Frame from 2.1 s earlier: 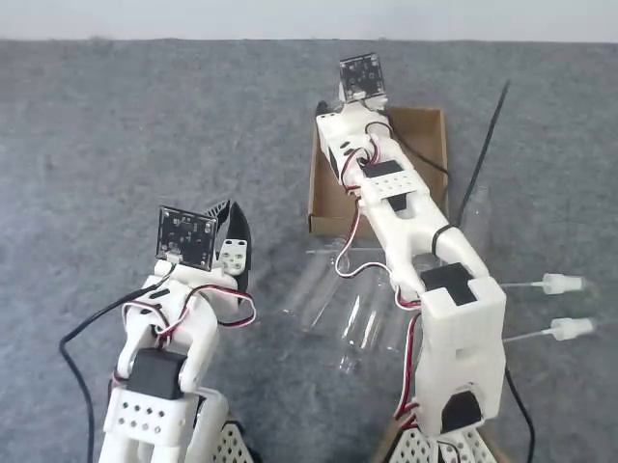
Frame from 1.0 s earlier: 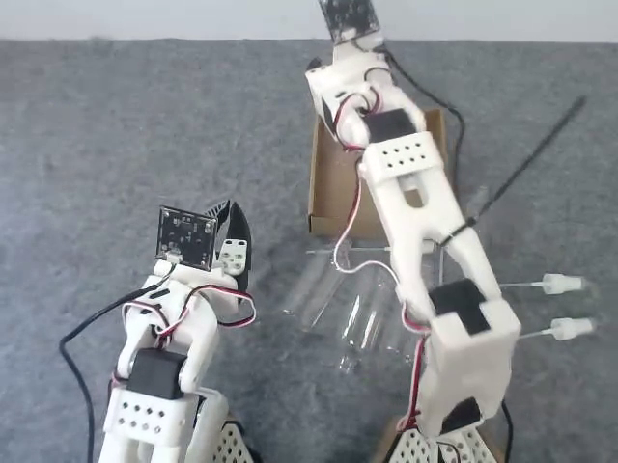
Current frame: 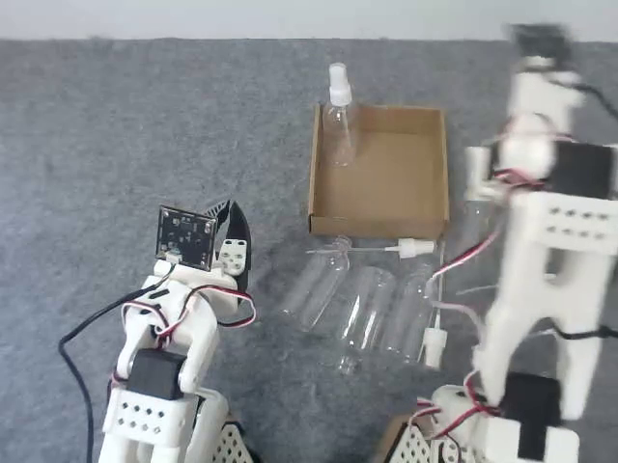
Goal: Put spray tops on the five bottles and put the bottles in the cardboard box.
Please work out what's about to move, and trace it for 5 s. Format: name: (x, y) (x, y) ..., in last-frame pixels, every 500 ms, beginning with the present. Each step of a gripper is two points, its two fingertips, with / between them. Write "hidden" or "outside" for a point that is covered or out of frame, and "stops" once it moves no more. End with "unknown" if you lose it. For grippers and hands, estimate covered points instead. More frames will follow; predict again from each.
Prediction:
white spray top with straight tube: (548, 333) (548, 333) (548, 333) hidden hidden hidden hidden (276, 228) (277, 253) (282, 270) (279, 271)
left gripper: (229, 201)/(235, 202) (229, 201)/(235, 202) (230, 202)/(235, 203) (227, 203)/(233, 203) (223, 203)/(230, 203) (214, 205)/(221, 205) (183, 220)/(190, 220) (161, 228)/(168, 228) stops
right gripper: (485, 185)/(539, 185) (533, 264)/(571, 280) (555, 307)/(581, 334) (563, 308)/(582, 332) (569, 301)/(584, 320) (541, 286)/(554, 298) (378, 239)/(395, 240) (268, 212)/(289, 209) (264, 234)/(295, 231) (266, 238)/(306, 235) (362, 231)/(400, 237)

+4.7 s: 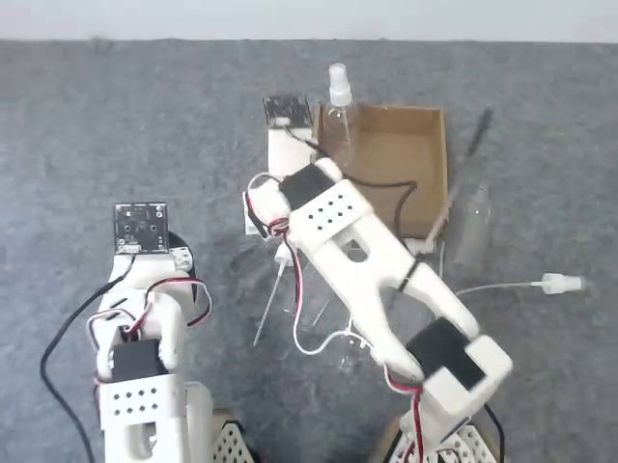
white spray top with curved tube: (540, 285) (540, 285) (540, 285) (544, 288) (550, 292) hidden hidden hidden (260, 252) stops
right gripper: (265, 231)/(306, 229) (427, 231)/(463, 243) (558, 240)/(587, 263) (561, 263)/(581, 284) (541, 268)/(555, 282) (443, 248)/(459, 254) (344, 228)/(363, 226) (276, 219)/(296, 215) (253, 228)/(274, 228) (250, 218)/(283, 213) (246, 195)/(282, 183)

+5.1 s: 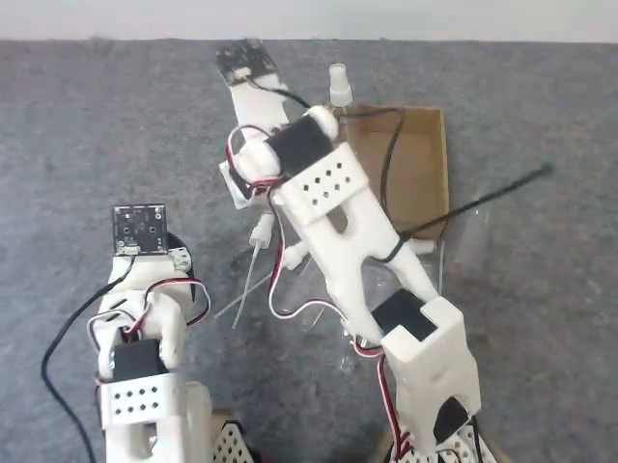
clear plastic bottle: (474, 229) hidden (474, 229) (476, 230) (505, 247) (550, 275) (549, 289) (548, 290) (549, 292) (550, 293) hidden
left gripper: (157, 231)/(164, 231) (157, 231)/(164, 231) (157, 231)/(164, 231) (157, 231)/(164, 231) (174, 227)/(186, 229) (202, 222)/(222, 227) (234, 216)/(260, 223) (245, 223)/(265, 229) (225, 220)/(242, 226) (199, 224)/(216, 229) (210, 260)/(228, 266)
right gripper: (245, 191)/(282, 177) (327, 174)/(366, 161) (479, 210)/(521, 214) (469, 228)/(506, 231) (488, 257)/(523, 249) (527, 292)/(564, 268) (522, 312)/(559, 284) (521, 314)/(559, 286) (522, 316)/(560, 287) (523, 309)/(560, 281) (528, 276)/(563, 251)

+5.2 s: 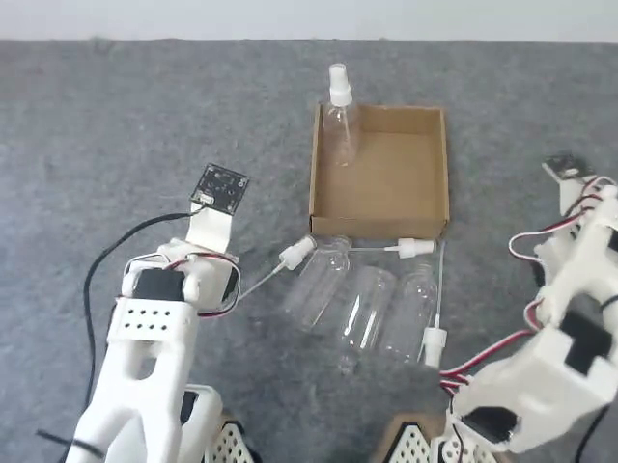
white spray top with curved tube: hidden hidden hidden hidden (131, 181) (150, 164) (174, 154) (189, 162) (212, 186) (236, 209) (245, 216)
clear plastic bottle: hidden hidden hidden hidden hidden hidden (264, 286) (264, 282) (269, 277) (273, 272) (278, 262)
left gripper: (205, 258)/(222, 263) (205, 257)/(222, 262) (200, 241)/(217, 246) (162, 195)/(187, 195) (125, 148)/(157, 143) (118, 115)/(152, 107) (142, 105)/(172, 97) (160, 116)/(189, 109) (188, 145)/(217, 142) (216, 175)/(245, 175) (226, 182)/(255, 183)
right gripper: (536, 272)/(570, 249) (534, 285)/(568, 259) (537, 259)/(572, 235) (418, 272)/(450, 245) (299, 284)/(328, 255) (239, 293)/(267, 262) (233, 293)/(260, 261) (234, 292)/(261, 258) (238, 291)/(267, 255) (242, 290)/(272, 251) (247, 280)/(276, 238)

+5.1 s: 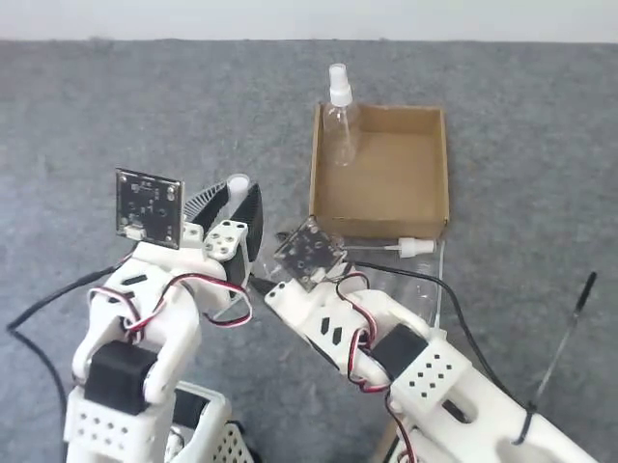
white spray top with curved tube: (246, 216) (251, 230) (248, 236) (251, 237) (251, 237) (258, 235) (290, 207) (303, 138) (274, 146) (298, 171) (341, 141)
clear plastic bottle: (279, 259) (277, 259) (273, 262) (274, 262) (274, 262) (280, 260) (308, 237) (318, 177) (289, 181) (306, 196) (346, 169)
left gripper: (227, 182)/(257, 183) (230, 179)/(271, 186) (220, 178)/(256, 181) (225, 179)/(252, 184) (236, 177)/(263, 184) (236, 172)/(269, 179) (214, 174)/(266, 186) (239, 215)/(286, 232) (247, 216)/(302, 244) (248, 215)/(303, 246) (242, 212)/(279, 232)
right gripper: (248, 277)/(277, 234) (249, 276)/(276, 231) (245, 274)/(278, 234) (248, 274)/(280, 233) (253, 274)/(281, 229) (255, 268)/(284, 227) (267, 233)/(306, 204) (282, 168)/(329, 147) (258, 179)/(302, 157) (270, 193)/(318, 173) (316, 161)/(359, 148)

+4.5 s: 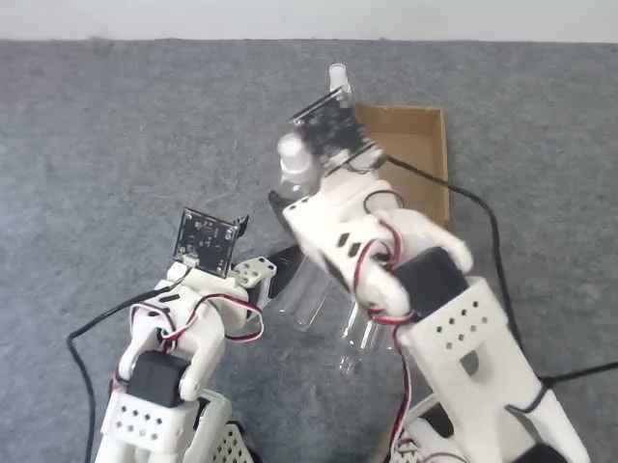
white spray top with curved tube: (298, 171) (341, 141) (384, 112) (418, 89) (416, 92) stops
clear plastic bottle: (306, 196) (346, 169) (385, 143) (417, 122) (416, 126) stops
left gripper: (248, 215)/(303, 246) (242, 212)/(279, 232) (235, 208)/(255, 218) (230, 205)/(236, 207) stops
right gripper: (270, 193)/(318, 173) (316, 161)/(359, 148) (361, 130)/(401, 124) (397, 105)/(434, 105) (395, 107)/(433, 107) (395, 108)/(433, 108) (392, 111)/(437, 109) (393, 109)/(443, 106) (399, 99)/(450, 97) (405, 89)/(456, 88) (413, 122)/(462, 120)

